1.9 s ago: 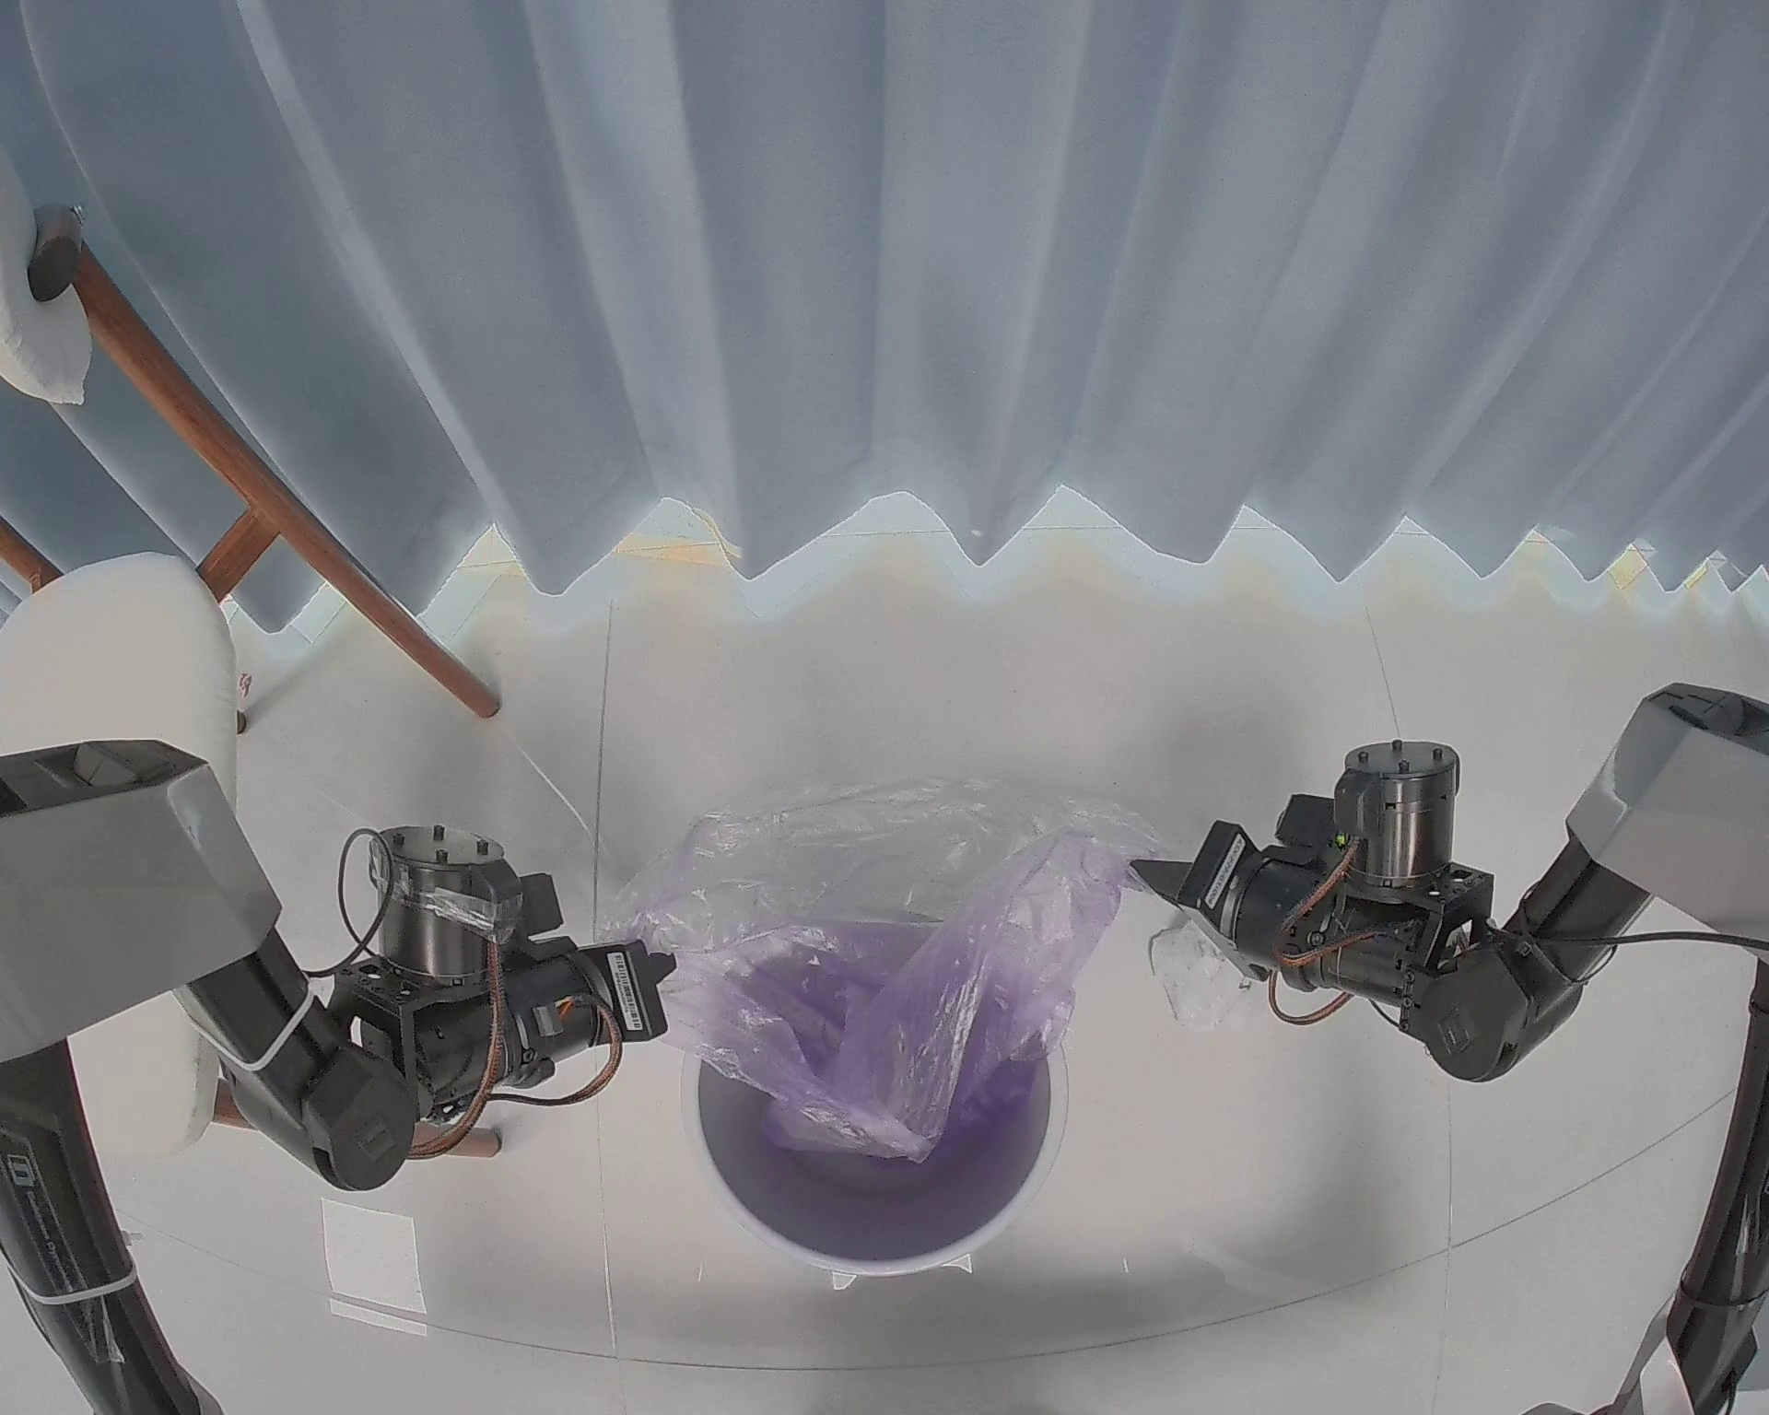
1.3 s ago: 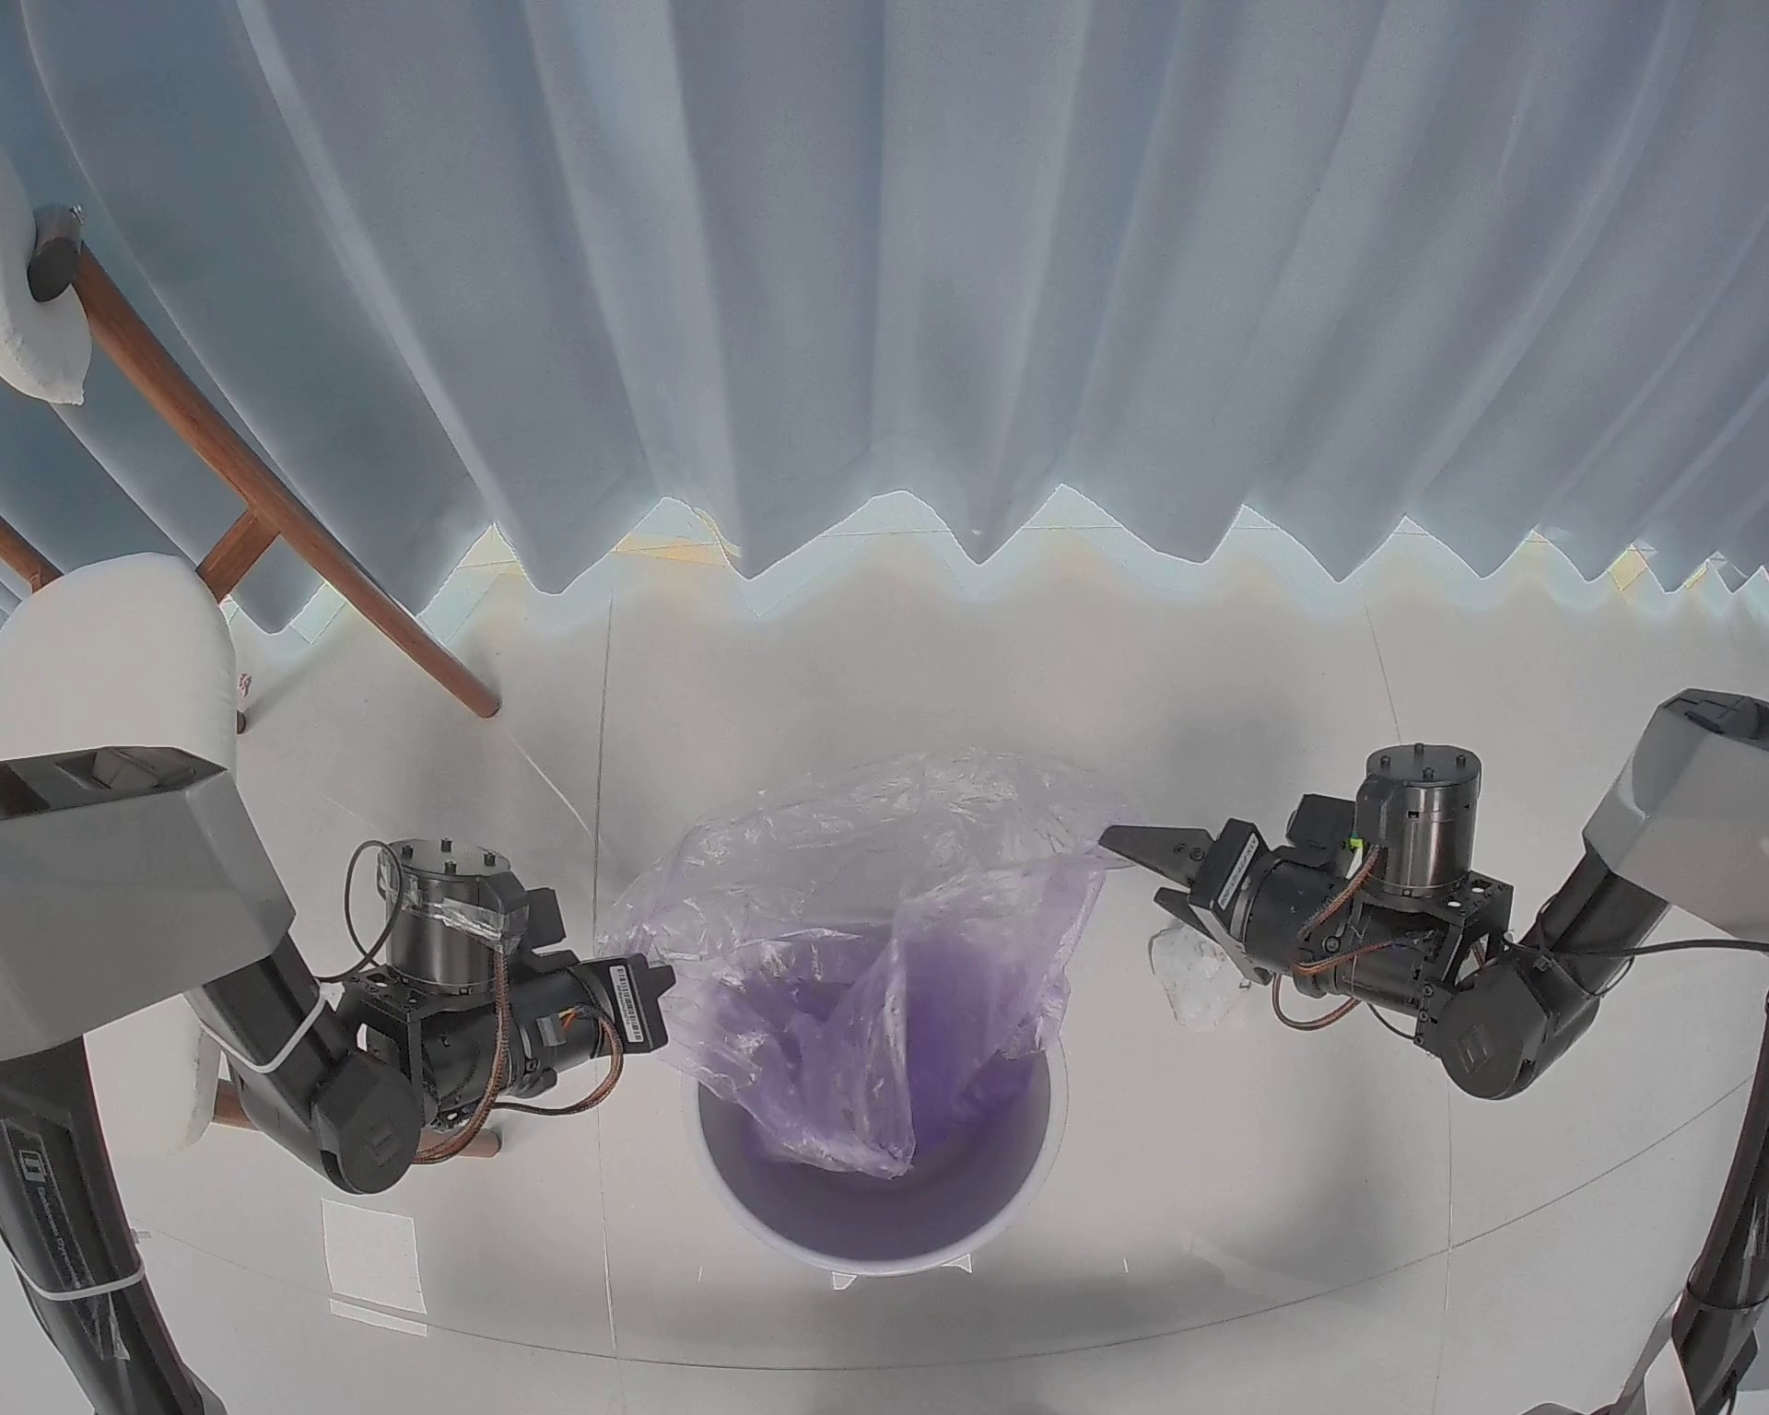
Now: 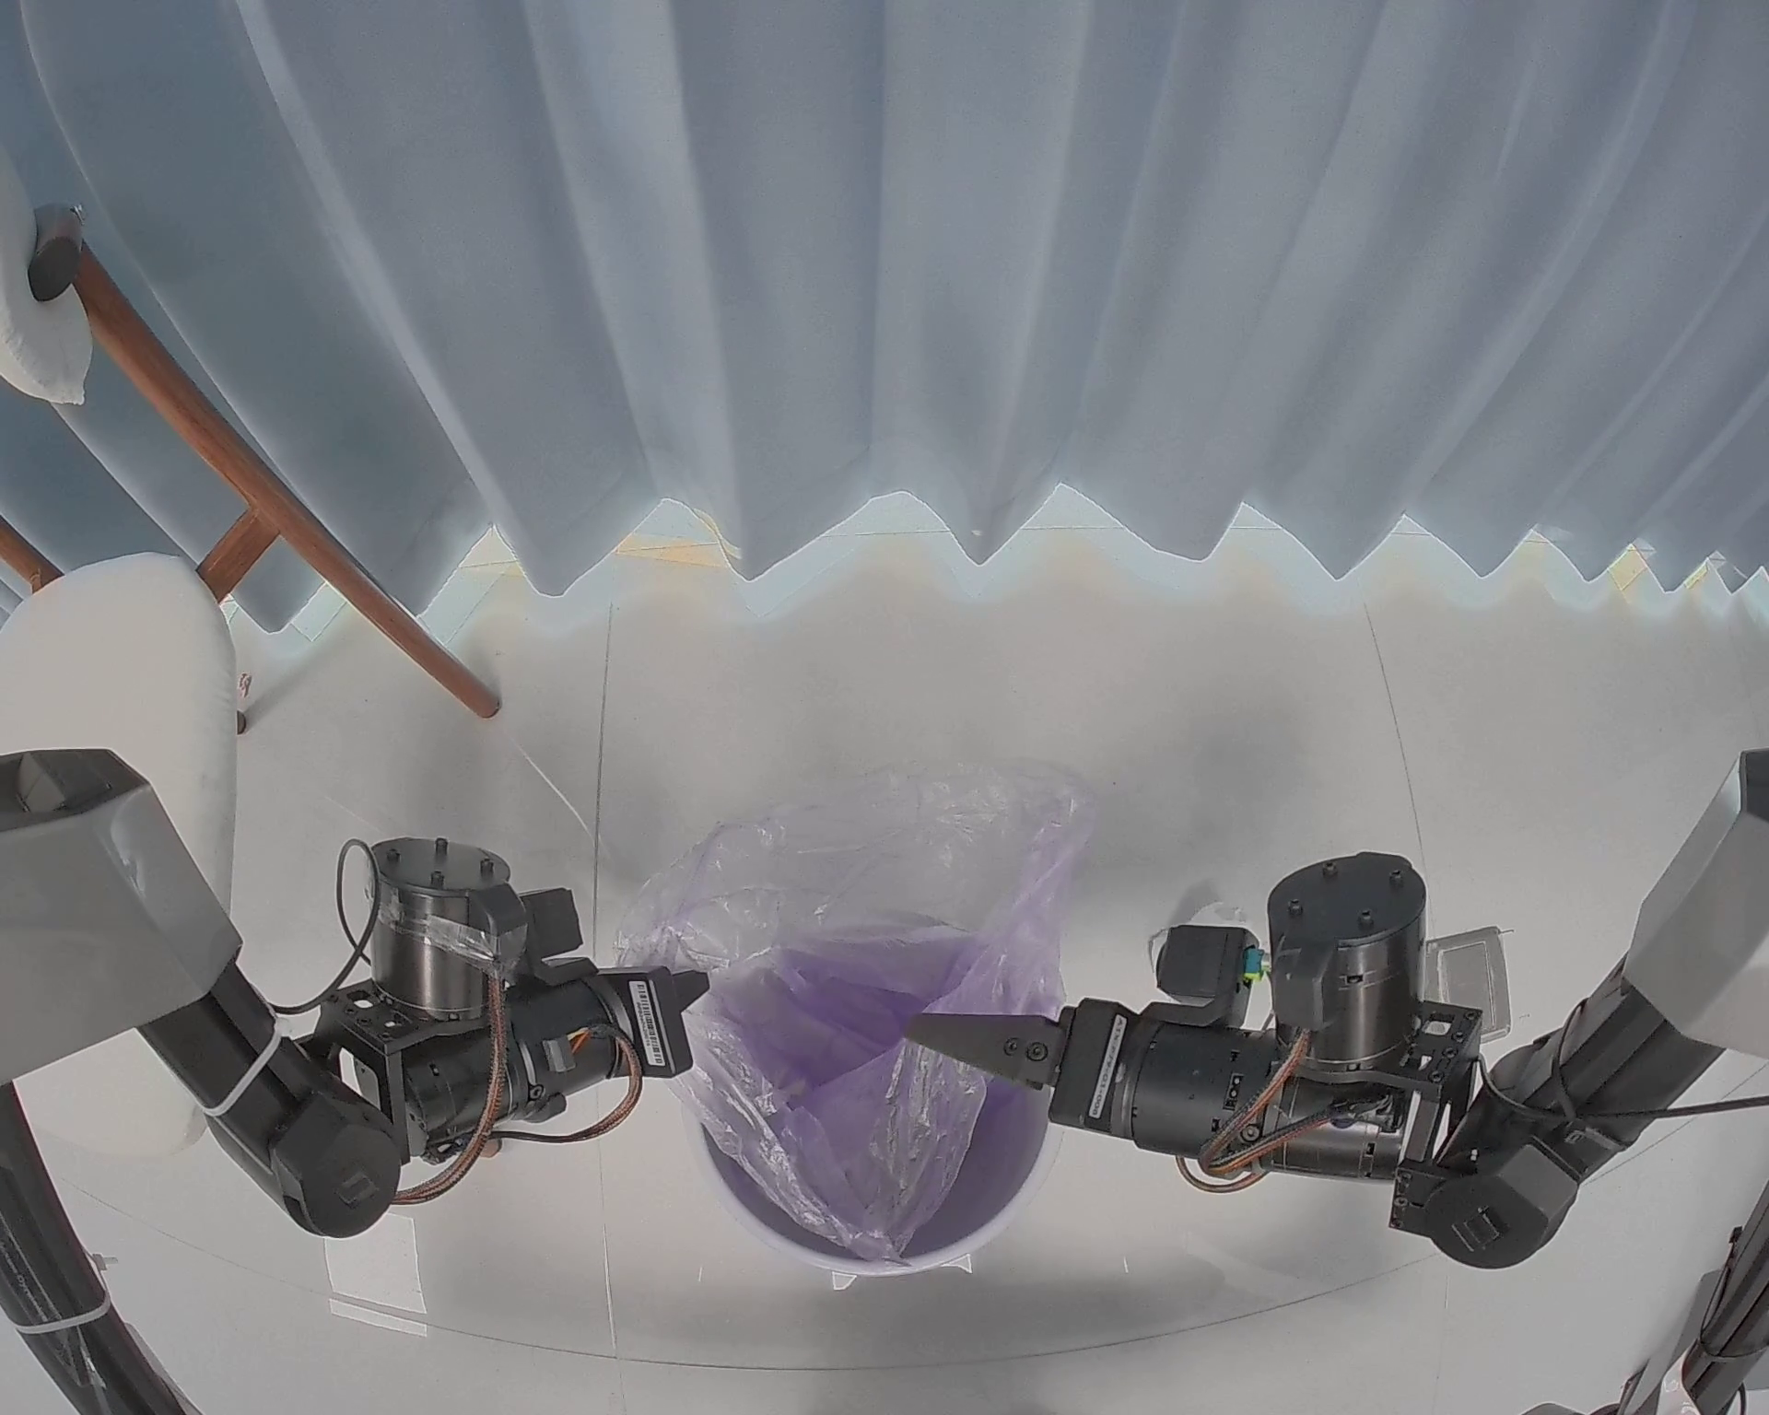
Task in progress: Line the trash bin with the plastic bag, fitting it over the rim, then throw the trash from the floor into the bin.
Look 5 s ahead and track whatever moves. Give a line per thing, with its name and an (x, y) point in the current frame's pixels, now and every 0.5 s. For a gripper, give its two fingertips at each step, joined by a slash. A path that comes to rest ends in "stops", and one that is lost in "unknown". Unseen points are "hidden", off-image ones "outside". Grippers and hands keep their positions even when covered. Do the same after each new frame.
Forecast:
translucent purple plastic bag: (862, 987) (865, 984) (883, 966) (893, 975) (894, 998) (891, 1025) (888, 1053) (889, 1076) (890, 1096) (882, 1099) (871, 1098)
robot's left gripper: (699, 980)/(706, 980) (690, 977)/(696, 977) (631, 960)/(637, 960) (686, 1051)/(694, 1052) (694, 1098)/(701, 1099) (698, 1122)/(705, 1123) (693, 1159)/(700, 1160) (691, 1196)/(698, 1197) (687, 1220)/(694, 1223) (623, 1141)/(763, 1178) (565, 970)/(706, 984)
robot's right gripper: (917, 1037)/(1020, 1071) (961, 1081)/(967, 1083) (1112, 1003)/(1117, 1006) (1166, 924)/(1170, 927) (1146, 991)/(1151, 994) (1136, 1027)/(1140, 1030) (1115, 1076)/(1120, 1078) (1110, 1123)/(1115, 1124) (1098, 1168)/(1104, 1169) (1094, 1162)/(1100, 1163) (1089, 1147)/(1095, 1147)

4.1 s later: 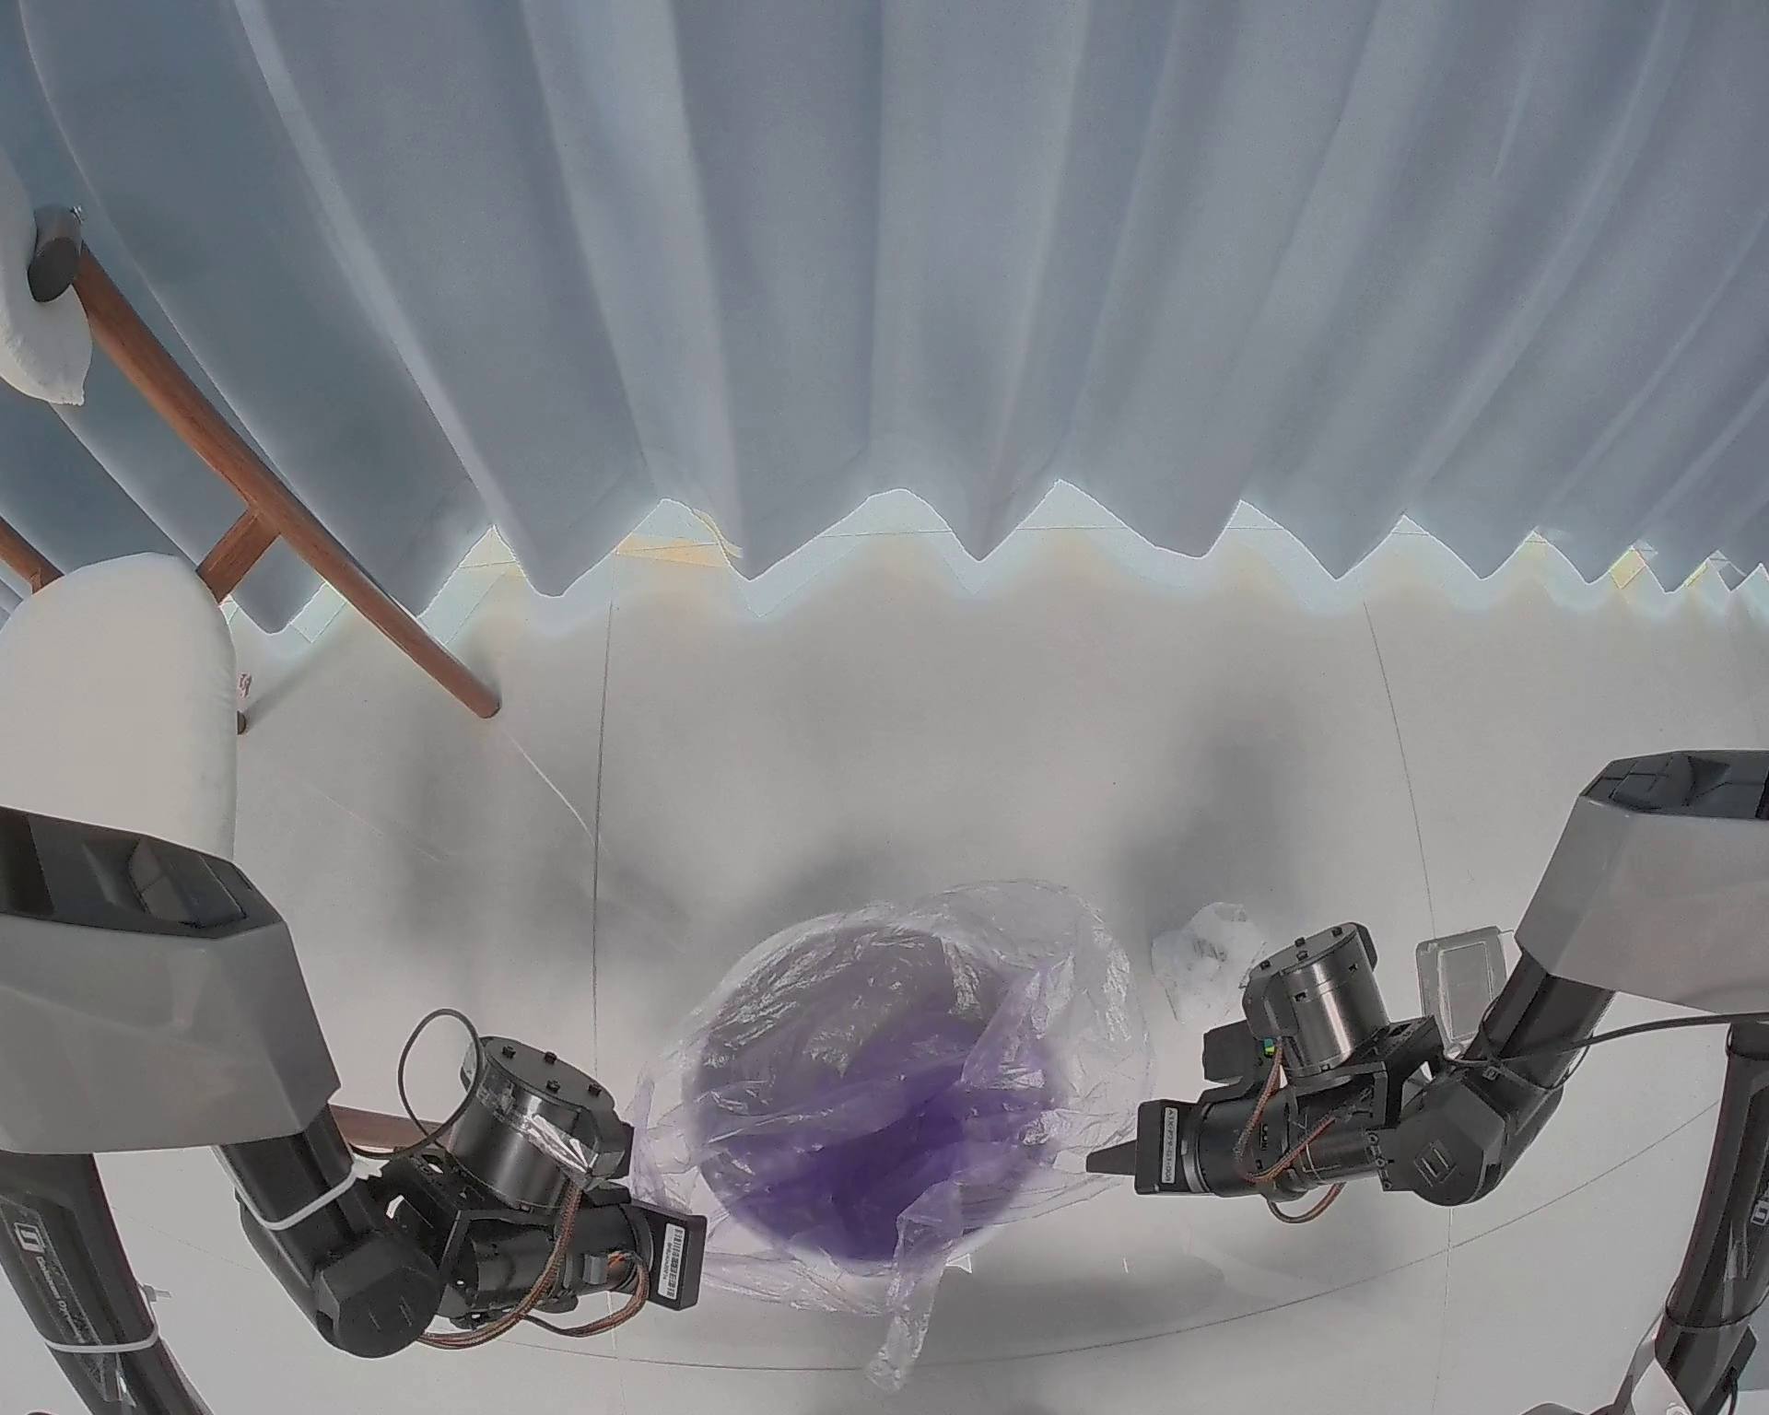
translucent purple plastic bag: (890, 1100) (880, 1099) (869, 1098) (867, 1097) (866, 1099) (865, 1078) (868, 1048) (873, 1022) stops
robot's left gripper: (680, 1221)/(701, 1227) (612, 1115)/(754, 1151) (568, 966)/(706, 978) (634, 927)/(755, 933) (707, 964)/(728, 963) (697, 929)/(702, 928) (663, 950)/(668, 950) (628, 927)/(634, 927) (618, 923)/(724, 926) (662, 957)/(755, 961) (695, 933)/(700, 933)
robot's right gripper: (1097, 1168)/(1103, 1169) (1094, 1162)/(1099, 1162) (1089, 1145)/(1095, 1145) (1086, 1138)/(1092, 1138) (1079, 1153)/(1085, 1153) (1092, 1083)/(1097, 1084) (1149, 968)/(1153, 970) (1163, 957)/(1168, 959) (1150, 977)/(1154, 979) stops

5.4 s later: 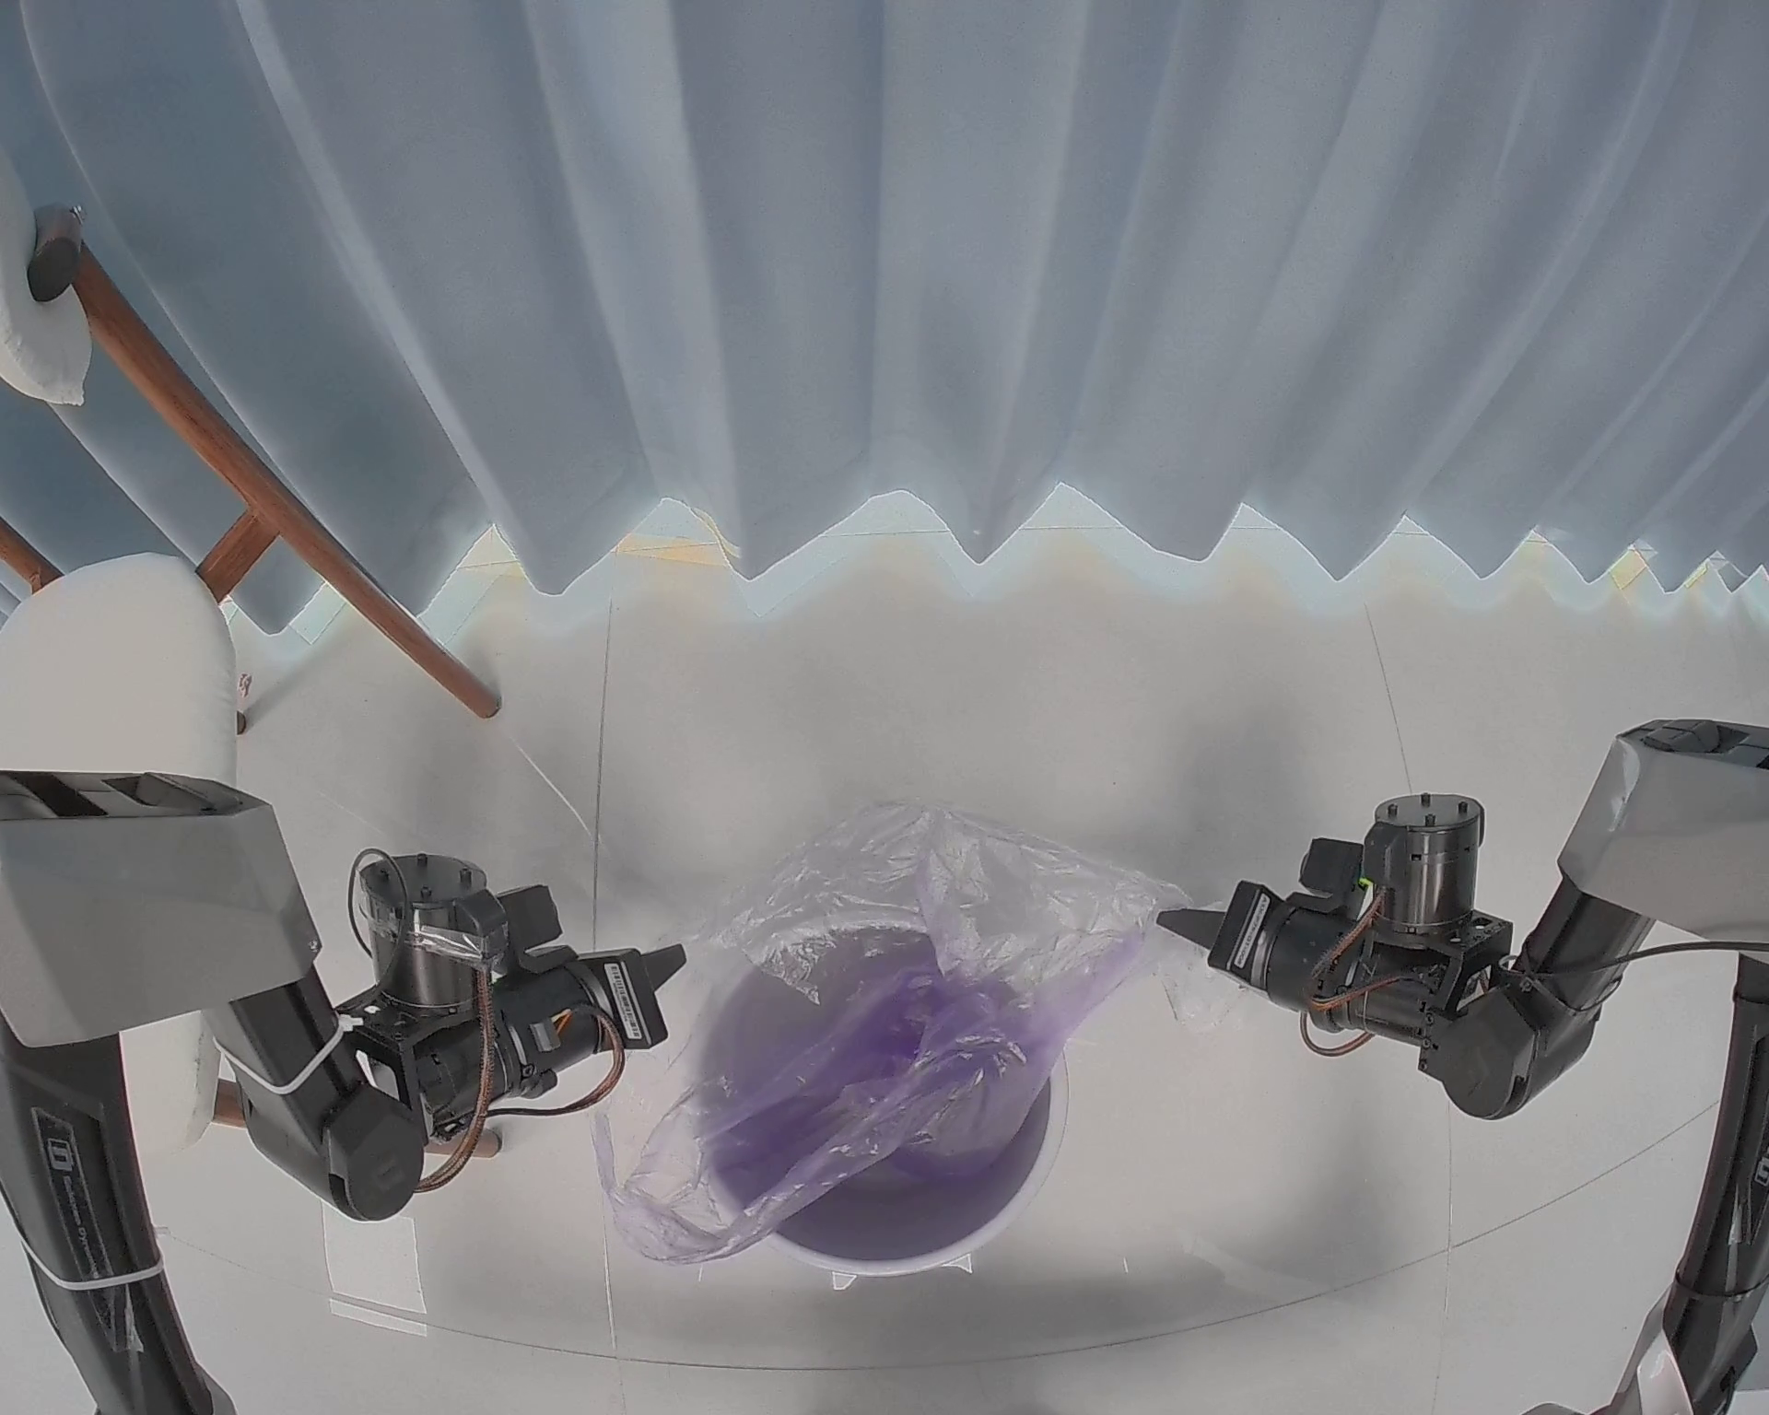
translucent purple plastic bag: (879, 1017) (882, 1006) (874, 1045) (874, 1057) (875, 1067) (882, 1069) (890, 1071) (886, 1042) (883, 970) (894, 929) (898, 930)
round lavender trash bin: (876, 1097) (876, 1097) (876, 1097) (890, 1099) (901, 1100) (901, 1100) (901, 1100) (899, 1066) (898, 991) (901, 956) (901, 956)
robot's left gripper: (674, 958)/(680, 957) (664, 936)/(669, 935) (658, 991)/(664, 990) (663, 1011)/(668, 1010) (631, 991)/(738, 981) (593, 930)/(698, 915) (542, 747)/(631, 690) (552, 769)/(637, 714) (608, 853)/(698, 816) (671, 962)/(767, 939) (720, 1039)/(823, 1028)
robot's right gripper: (1168, 921)/(1172, 924) (1173, 908)/(1177, 911) (1162, 970)/(1166, 973) (1145, 1017)/(1149, 1020) (1111, 990)/(1187, 1033) (1134, 933)/(1204, 986) (1142, 863)/(1200, 938) (1128, 885)/(1189, 957) (1082, 952)/(1154, 1009) (1025, 941)/(1095, 1020) (980, 907)/(1042, 1001)

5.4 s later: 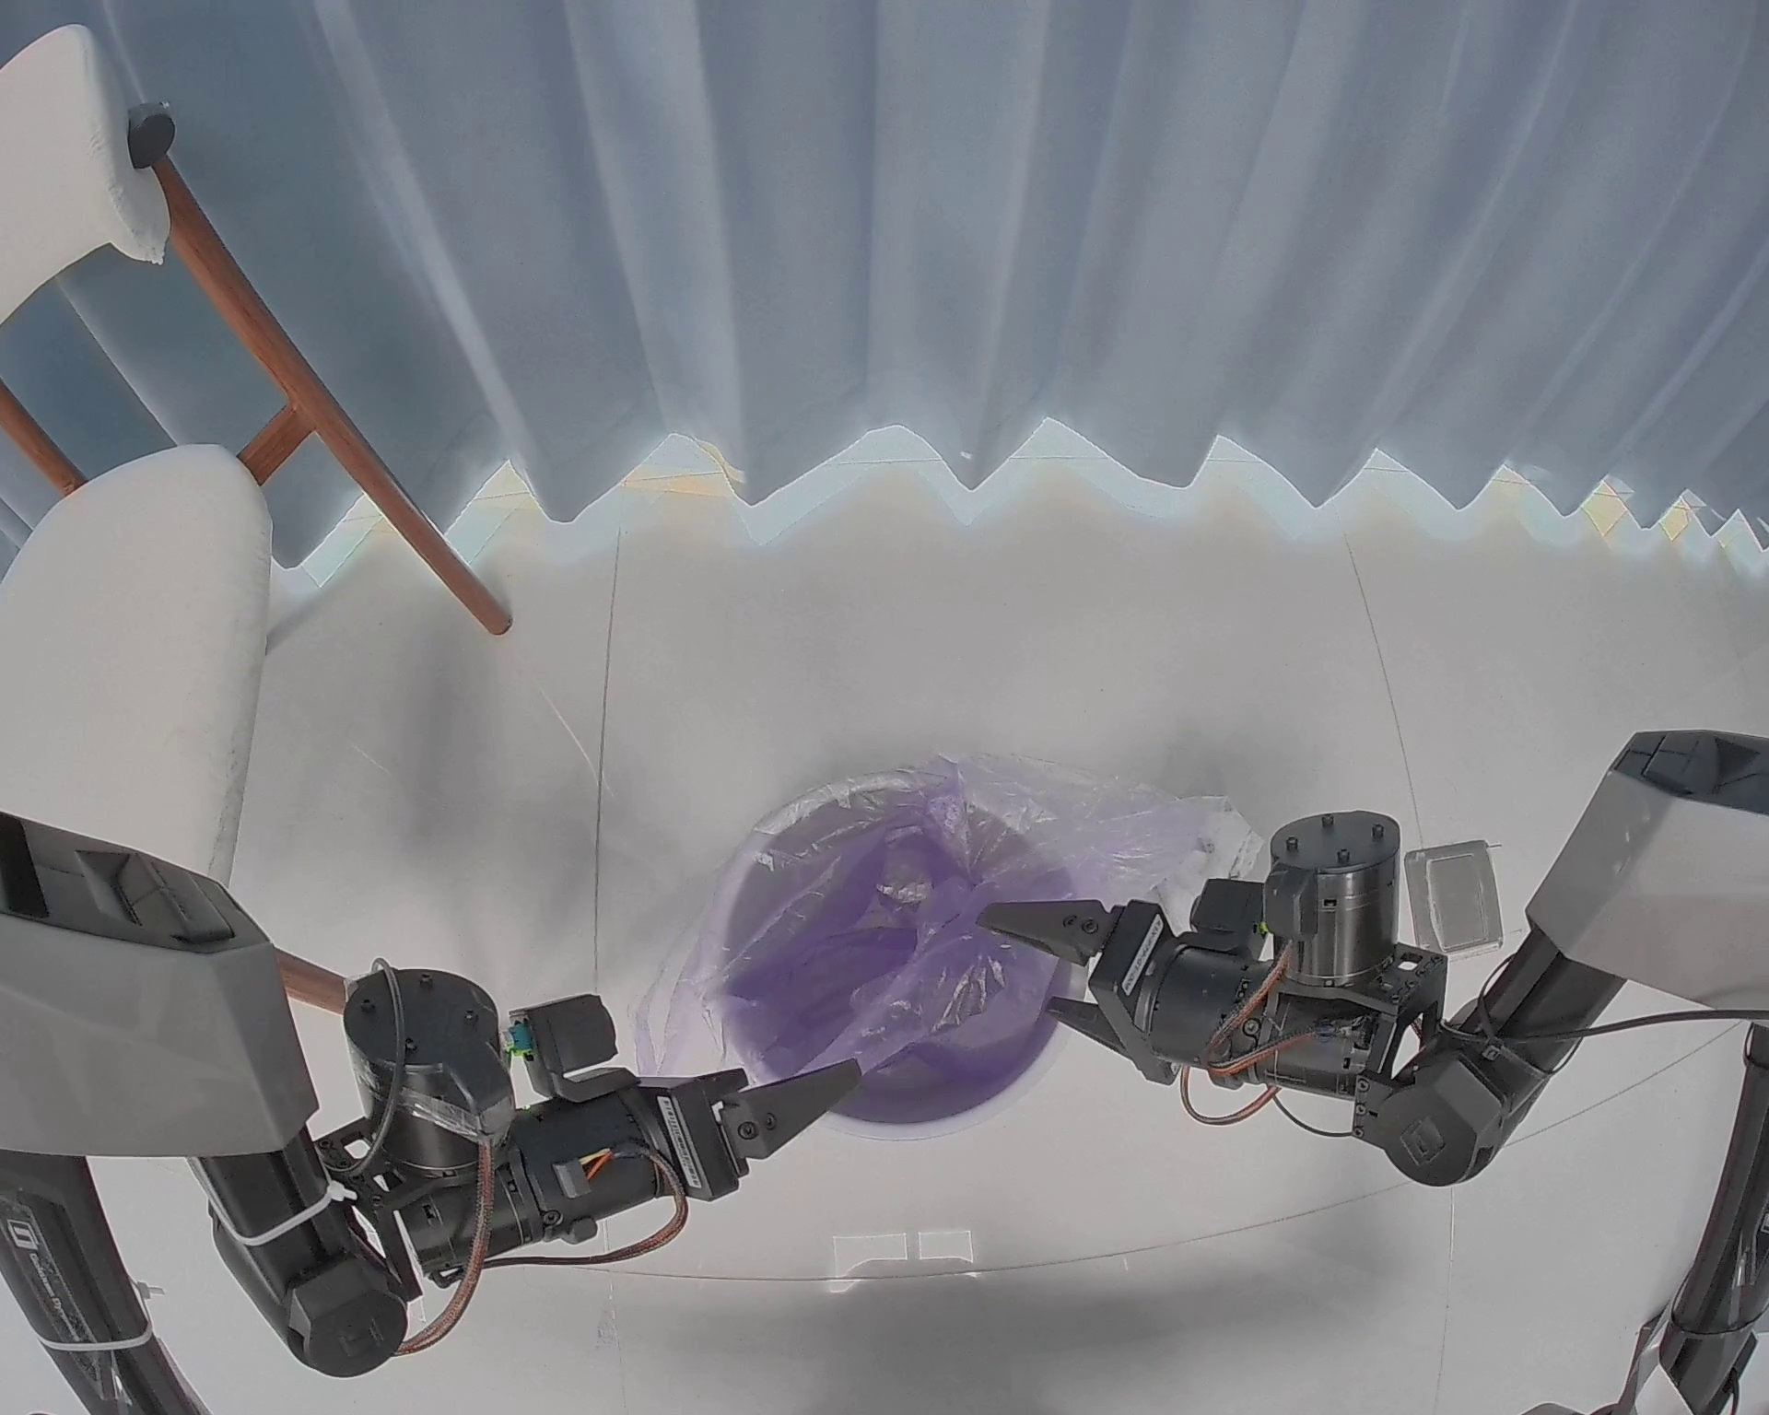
translucent purple plastic bag: (901, 931) (901, 937) (901, 937) (901, 937) (901, 937) (901, 937) (901, 937) (901, 937) (903, 938) (902, 948) (894, 986)
robot's left gripper: (744, 1078)/(852, 1076) (775, 1117)/(889, 1133) (766, 1111)/(880, 1127) (756, 1121)/(870, 1137) (749, 1130)/(862, 1145) (739, 1135)/(852, 1150) (720, 1078)/(829, 1093) (714, 1046)/(827, 1049) (716, 1046)/(831, 1046) (709, 1045)/(822, 1044) (721, 1085)/(836, 1087)
robot's right gripper: (989, 927)/(1056, 1013) (981, 954)/(1044, 1028) (1025, 1024)/(1030, 1028) (1059, 1075)/(1064, 1077) (1069, 1151)/(1075, 1151) (1085, 1213)/(1091, 1212) (990, 1065)/(1054, 1104) (895, 958)/(964, 1064) (914, 977)/(926, 999) (950, 1077)/(955, 1082) (979, 1253)/(986, 1253)

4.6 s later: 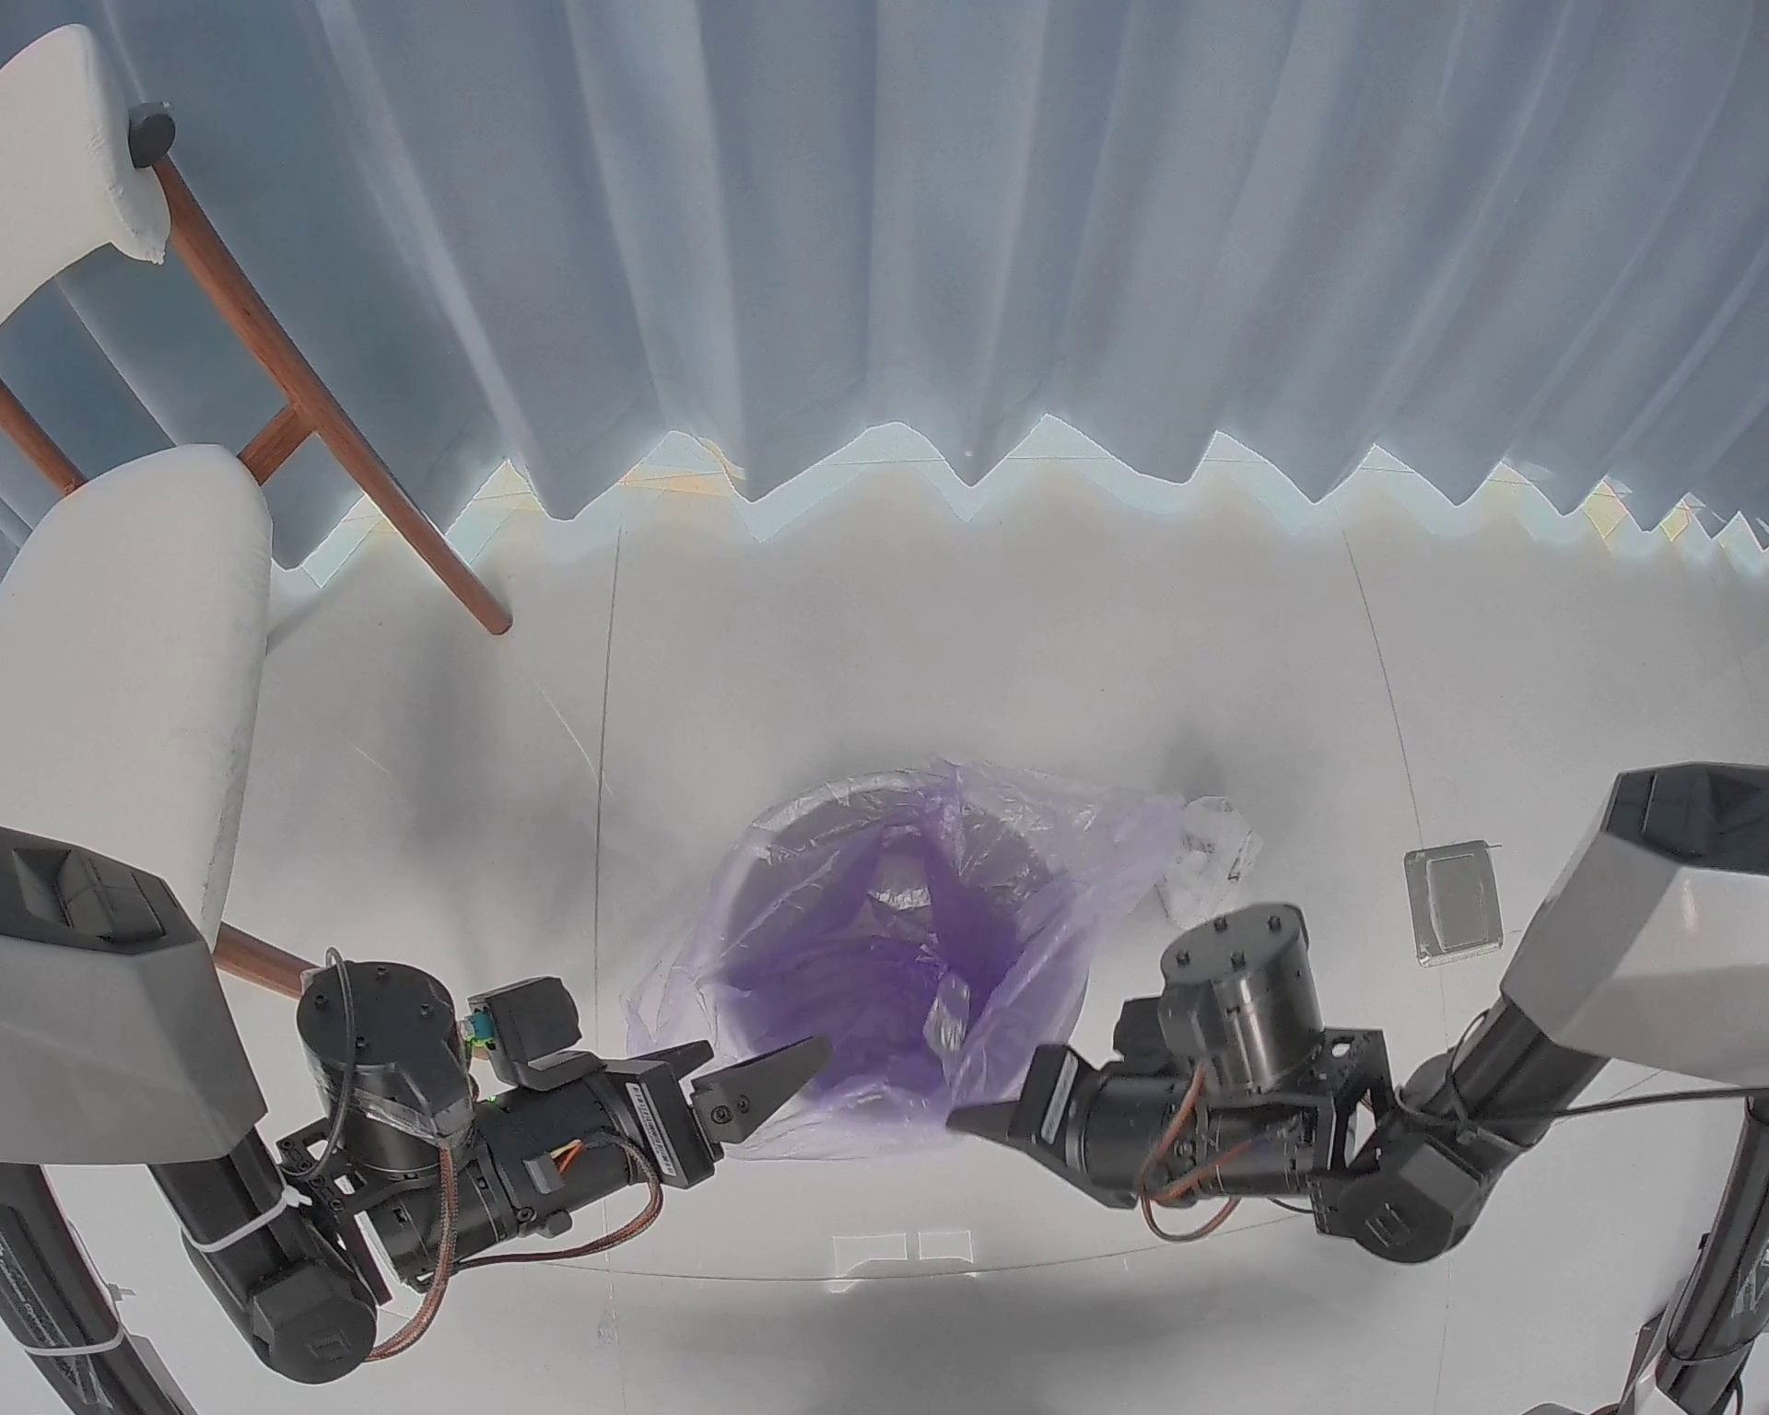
translucent purple plastic bag: (901, 956) (892, 987) (884, 992) (876, 992) (875, 994) (874, 995) (876, 996) (878, 997) (875, 998) stops
robot's left gripper: (708, 1050)/(823, 1048) (721, 1089)/(837, 1091) (719, 1096)/(835, 1100) (713, 1070)/(827, 1071) (703, 1033)/(815, 1033) (713, 1060)/(826, 1062) (723, 1088)/(839, 1094) stops
robot's right gripper: (960, 1134)/(966, 1137) (980, 1263)/(988, 1262) (939, 1268)/(959, 1267) (857, 1262)/(980, 1258) (911, 1126)/(1014, 1170) (984, 975)/(1084, 1051) (1037, 975)/(1090, 1014) (1094, 1034)/(1099, 1037) (1083, 1068)/(1089, 1070) (1080, 1118)/(1096, 1121) (1030, 1083)/(1121, 1116)

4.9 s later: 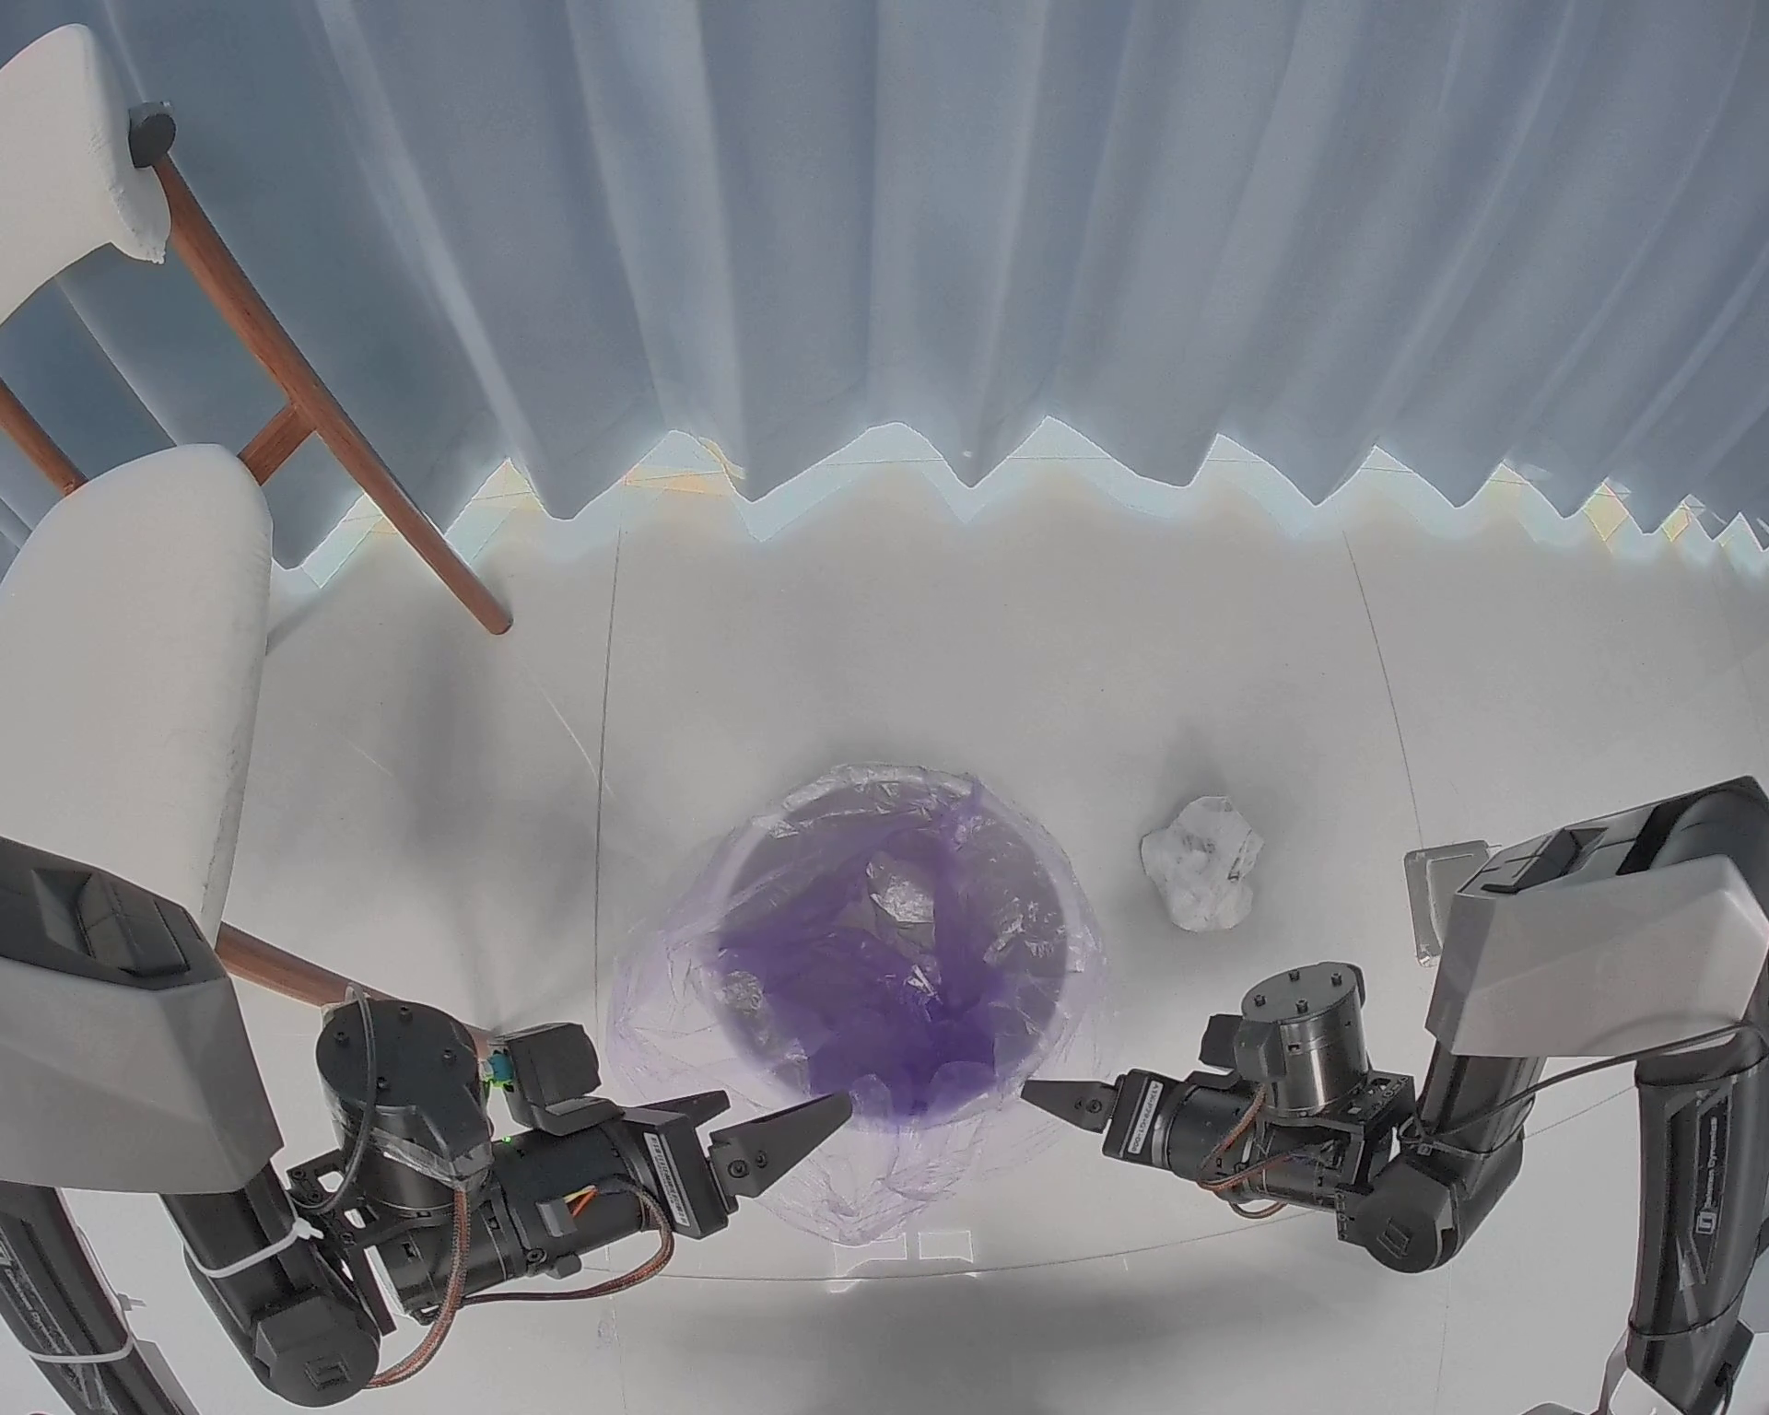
robot's left gripper: (725, 1099)/(842, 1106) (726, 1106)/(842, 1112) (711, 1154)/(827, 1157) (710, 1156)/(826, 1146) (749, 1141)/(770, 1138) (758, 1169)/(764, 1168) (747, 1200)/(753, 1200) (747, 1226)/(753, 1226) (746, 1228)/(752, 1228) (718, 1224)/(778, 1223) (703, 1180)/(829, 1174)
robot's right gripper: (1034, 1094)/(1130, 1120) (1028, 1069)/(1102, 1118) (1019, 1097)/(1096, 1135) (1016, 1103)/(1098, 1136) (1011, 1113)/(1094, 1145) stops

